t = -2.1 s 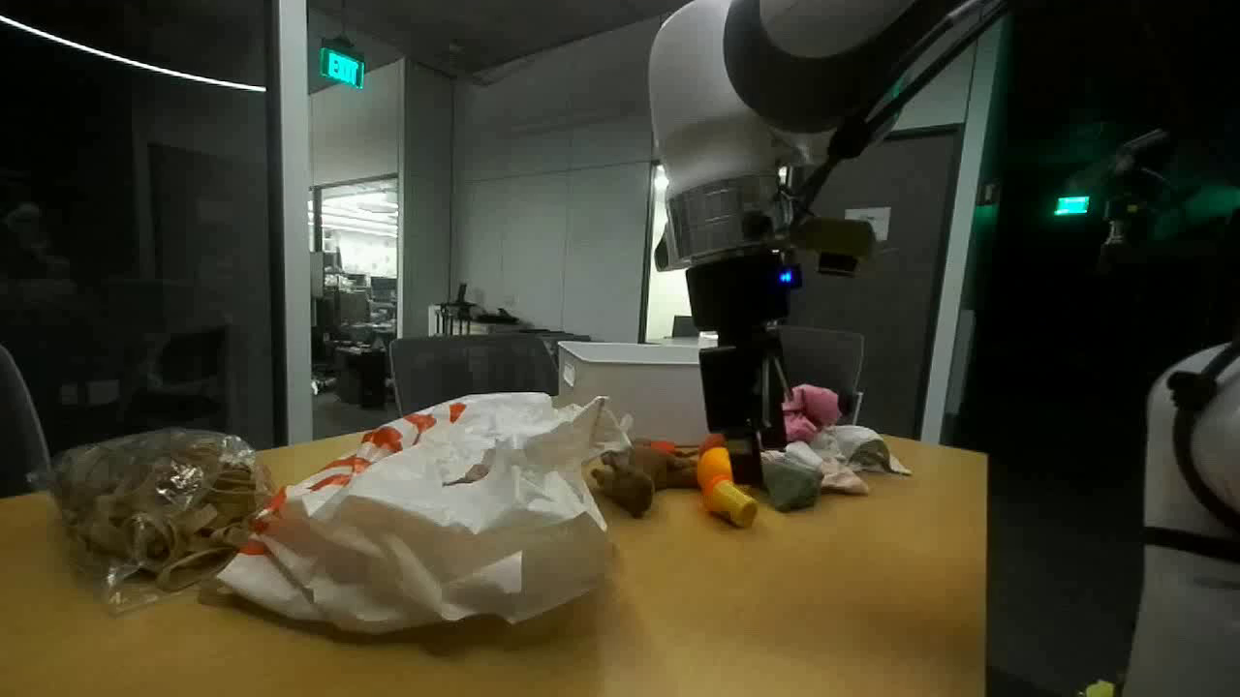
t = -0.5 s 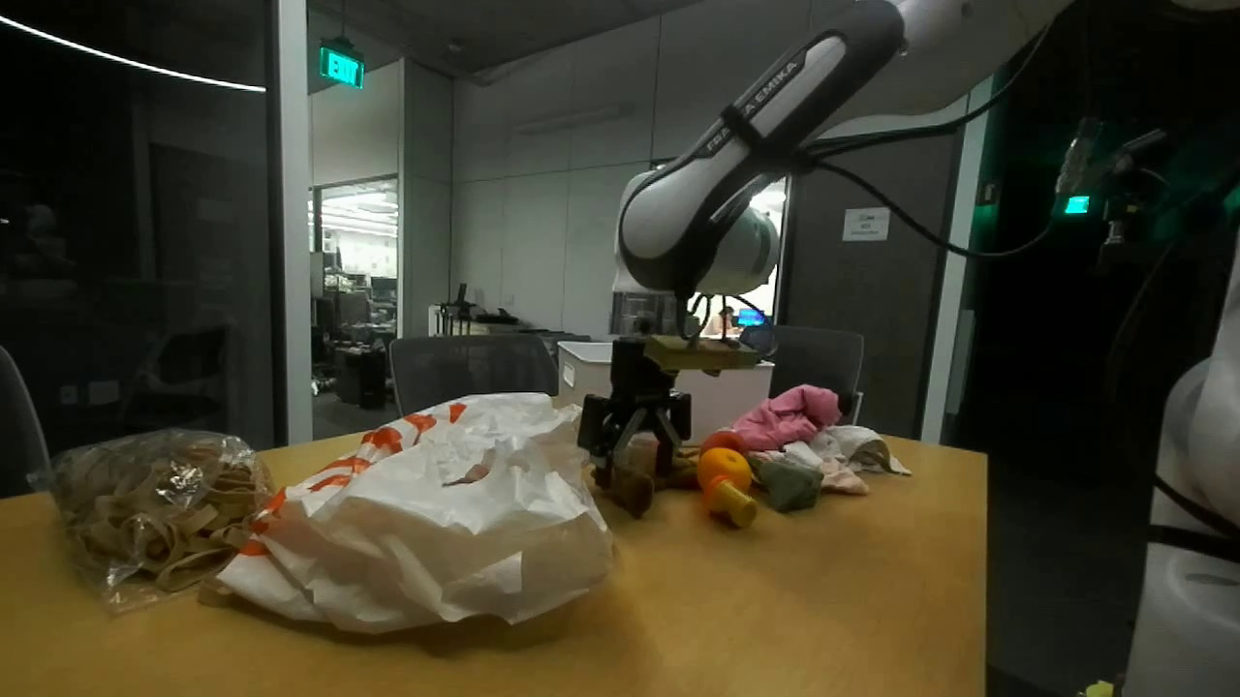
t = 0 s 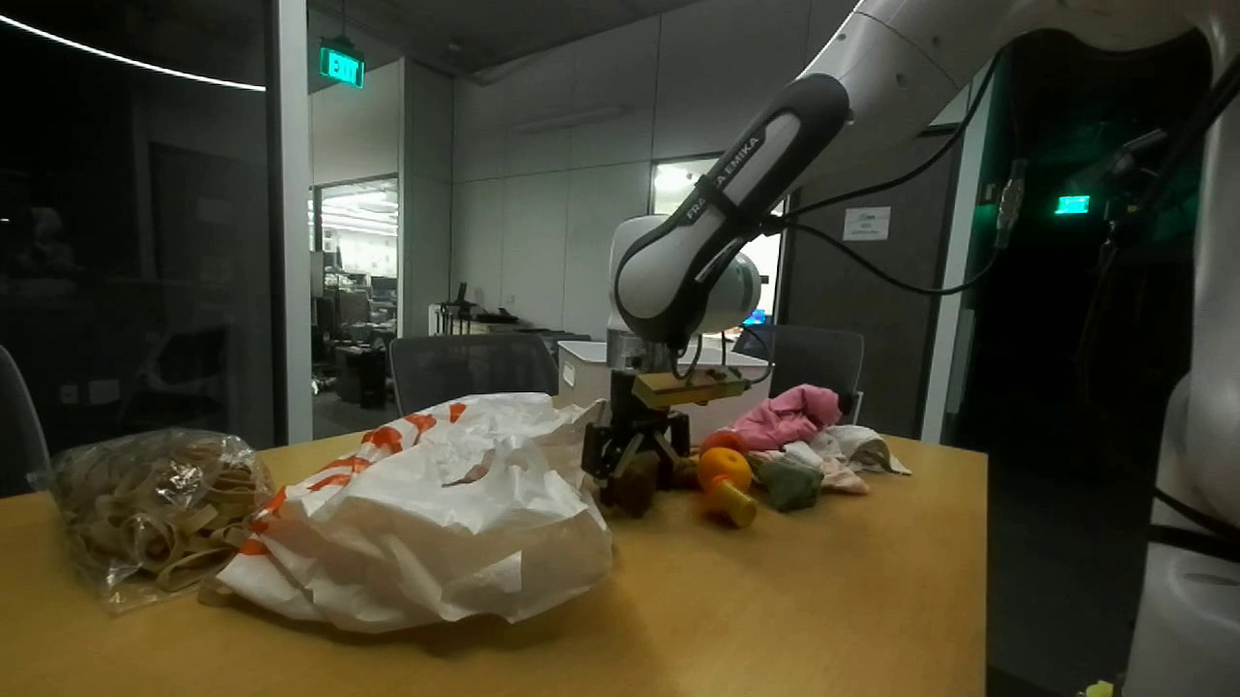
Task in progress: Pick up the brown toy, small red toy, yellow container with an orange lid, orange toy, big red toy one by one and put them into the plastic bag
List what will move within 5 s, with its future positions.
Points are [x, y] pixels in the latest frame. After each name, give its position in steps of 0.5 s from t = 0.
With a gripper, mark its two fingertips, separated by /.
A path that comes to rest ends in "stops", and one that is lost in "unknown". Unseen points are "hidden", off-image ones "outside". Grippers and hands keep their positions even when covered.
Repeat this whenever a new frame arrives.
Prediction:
brown plush toy: [645, 474] [649, 474] [665, 446] [683, 416] [643, 374] [575, 387] [538, 406] [542, 427] [547, 447] [538, 461] [522, 471]
orange toy fruit: [723, 472] [723, 472] [744, 484] [768, 497] stops
gripper: [662, 489]/[609, 504] [652, 496]/[624, 505] [655, 494]/[645, 497] [692, 407]/[682, 409] [663, 357]/[655, 358] [606, 371]/[601, 372] [571, 420]/[569, 421] [572, 450]/[569, 450] [598, 451]/[593, 450] [584, 487]/[577, 488] [563, 477]/[558, 480]

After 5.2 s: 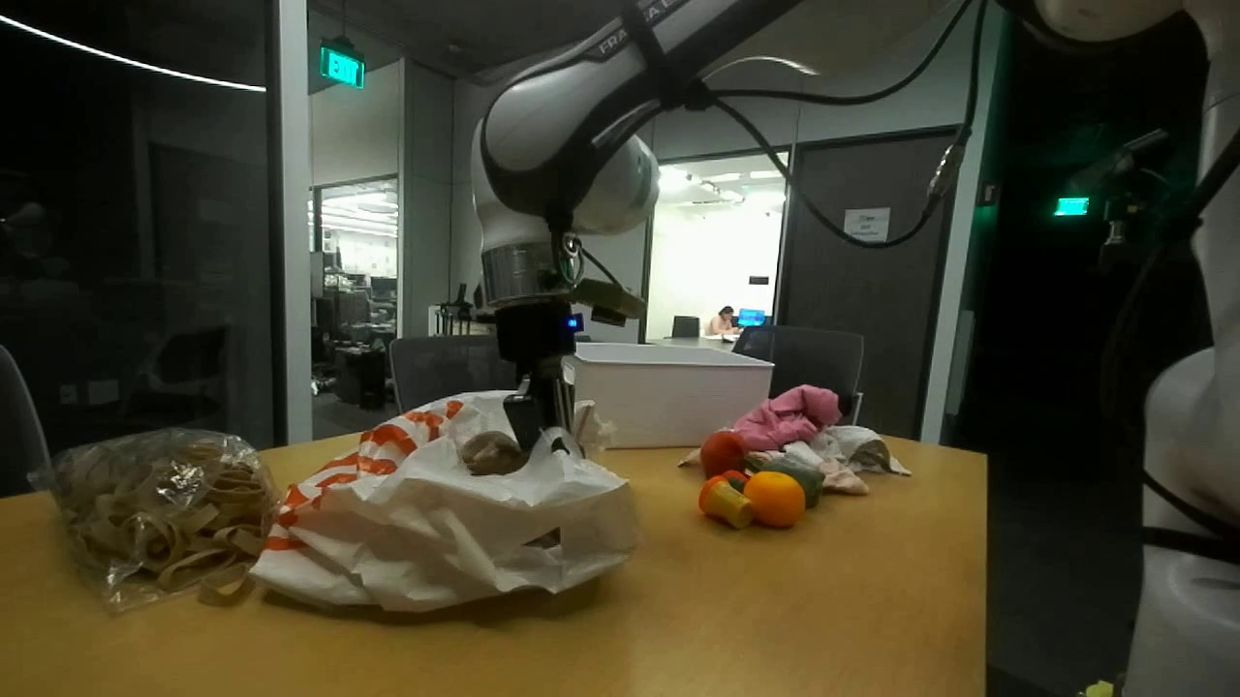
small red toy: [730, 486] [730, 486] [730, 486] [730, 486] [730, 486] [730, 486] [730, 486] [730, 486] [725, 483] [716, 478] [651, 432]
gripper: [558, 484]/[553, 488] [530, 514]/[525, 519] [547, 489]/[526, 508] [620, 447]/[590, 459] [644, 391]/[605, 401] [684, 410]/[635, 419] [738, 431]/[680, 434] [750, 459]/[689, 464] [757, 485]/[700, 494] [738, 491]/[706, 496] [677, 428]/[646, 435]

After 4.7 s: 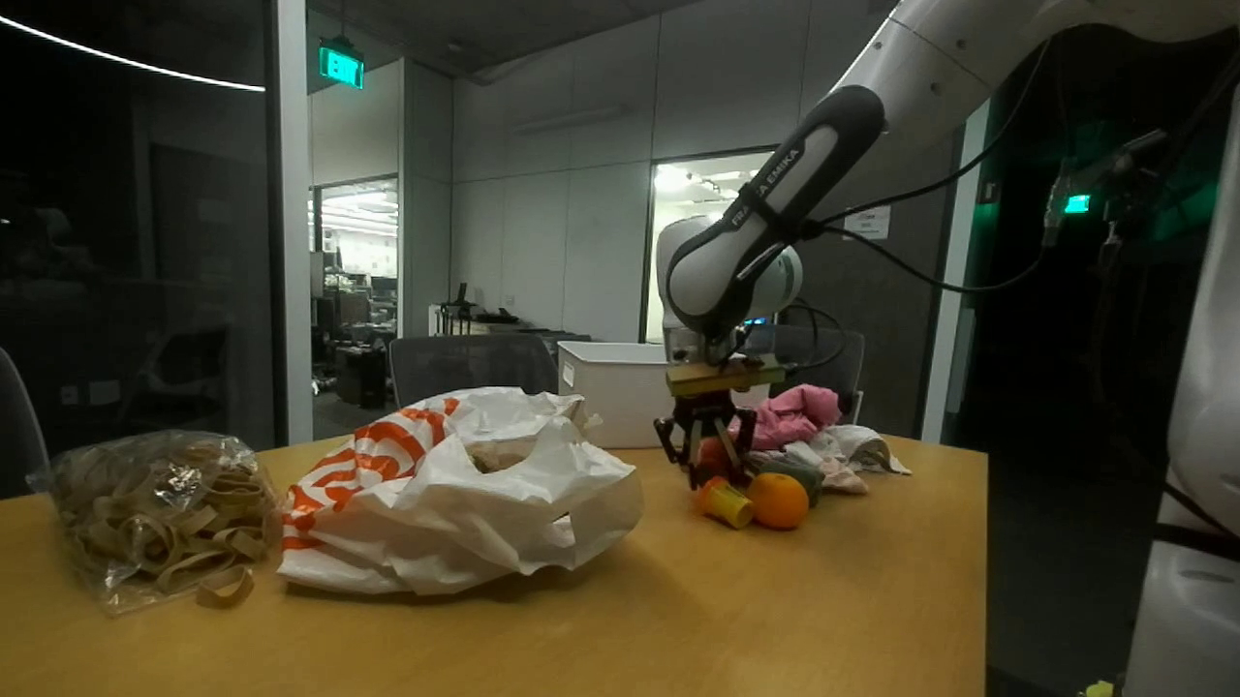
small red toy: [713, 476] [621, 410] [579, 420] hidden hidden hidden hidden hidden hidden hidden hidden
yellow container with orange lid: [725, 503] [725, 503] [725, 503] [725, 503] [725, 503] [725, 503] [725, 503] [726, 503] [729, 502] [728, 502] [694, 484]
gripper: [728, 482]/[697, 487] [640, 408]/[608, 414] [587, 433]/[555, 444] [570, 451]/[543, 467] [517, 455]/[484, 475] [539, 440]/[483, 471] [611, 413]/[553, 438] [709, 437]/[650, 457] [741, 482]/[681, 501] [743, 501]/[699, 515] [719, 495]/[690, 504]

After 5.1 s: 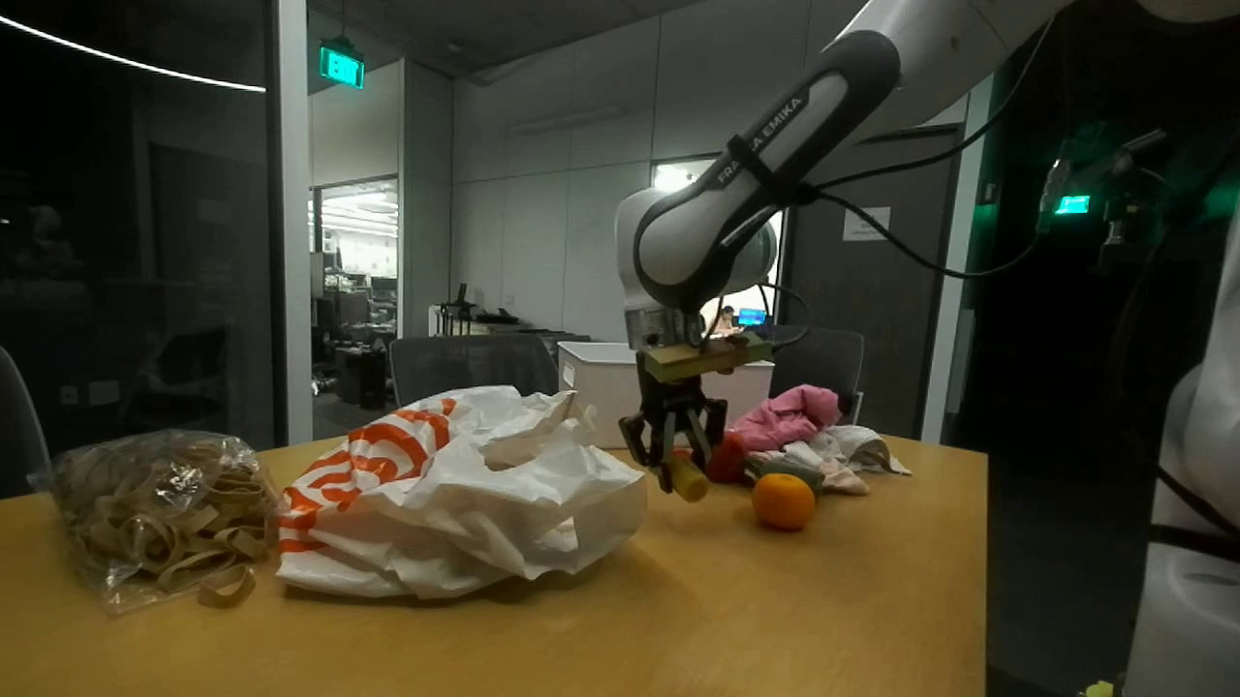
yellow container with orange lid: [682, 476] [597, 425] hidden hidden [512, 447] [506, 467] stops
orange toy fruit: [783, 501] [783, 501] [783, 501] [783, 501] [783, 501] [783, 501] [783, 501] [783, 501] [783, 501] [781, 501] [744, 478]
gripper: [699, 480]/[670, 490] [607, 426]/[579, 438] [567, 453]/[540, 469] [550, 452]/[526, 470] [523, 446]/[500, 465] [531, 431]/[482, 466] [597, 404]/[547, 434] [713, 425]/[660, 457] [806, 472]/[745, 501] [810, 487]/[746, 509] [803, 493]/[749, 512]

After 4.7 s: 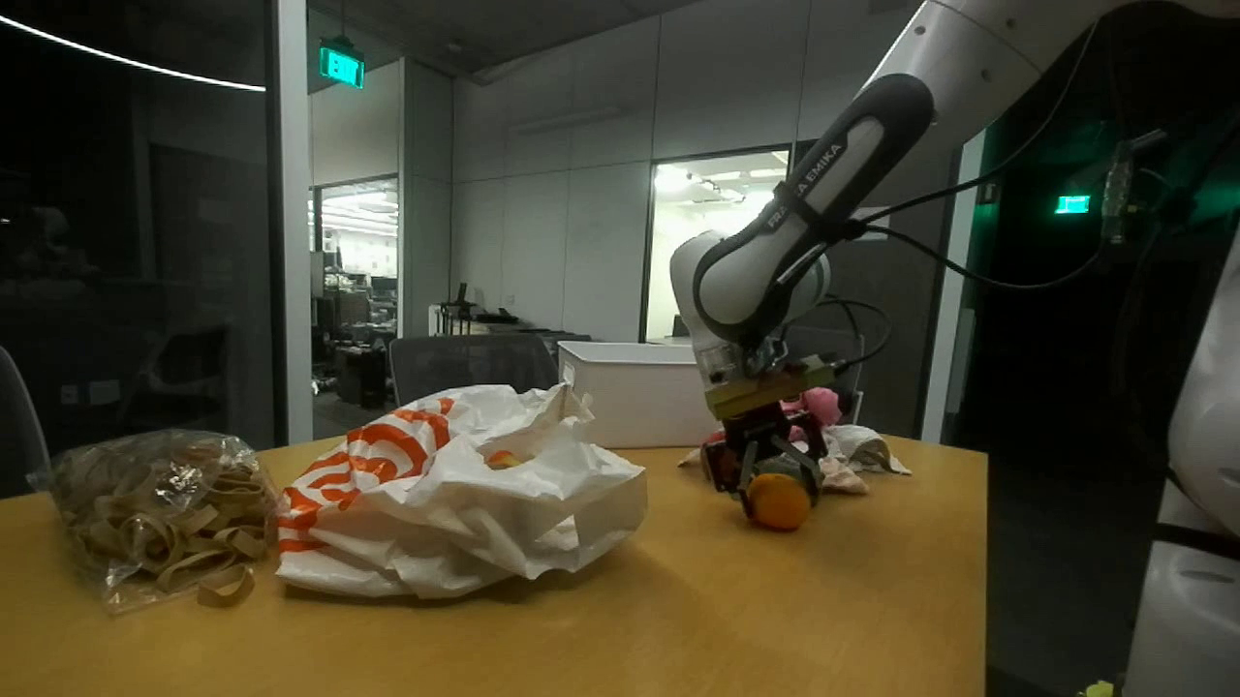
orange toy fruit: [779, 501] [713, 458] [639, 416] [557, 429] [539, 446] [509, 445] [485, 449] hidden hidden hidden hidden
gripper: [811, 492]/[752, 513] [778, 478]/[725, 495] [668, 411]/[613, 426] [575, 424]/[519, 444] [574, 439]/[529, 466] [537, 439]/[494, 470] [487, 443]/[437, 474] [521, 423]/[469, 454] [603, 365]/[550, 388] [713, 396]/[658, 418] [762, 429]/[704, 447]

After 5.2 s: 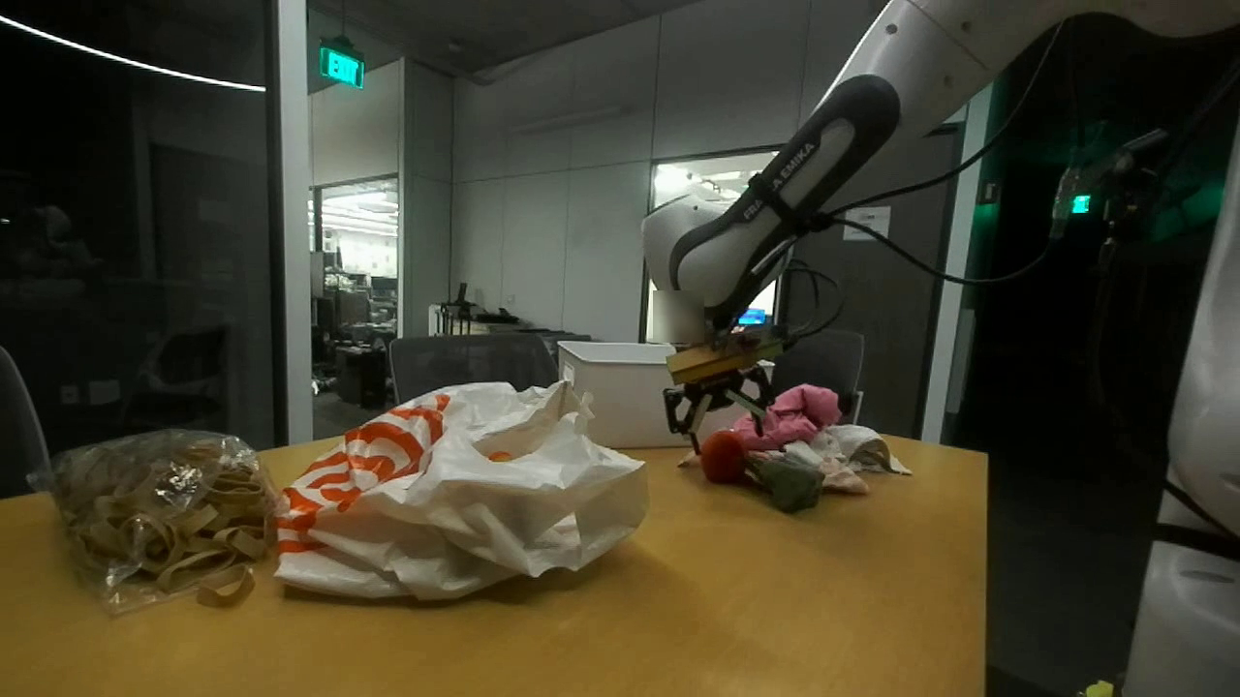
big red plush toy with green leaves: [758, 470] [758, 470] [756, 469] [709, 445] [612, 397] [523, 420] [522, 439] [507, 445] [496, 455] stops
gripper: [757, 433]/[700, 450] [749, 438]/[704, 452] [731, 442]/[717, 446] [695, 414]/[689, 415] [598, 354]/[591, 355] [518, 394]/[511, 395] [527, 433]/[520, 434] [500, 437]/[495, 439] [482, 452]/[466, 461] [496, 412]/[449, 433] [574, 369]/[519, 380]

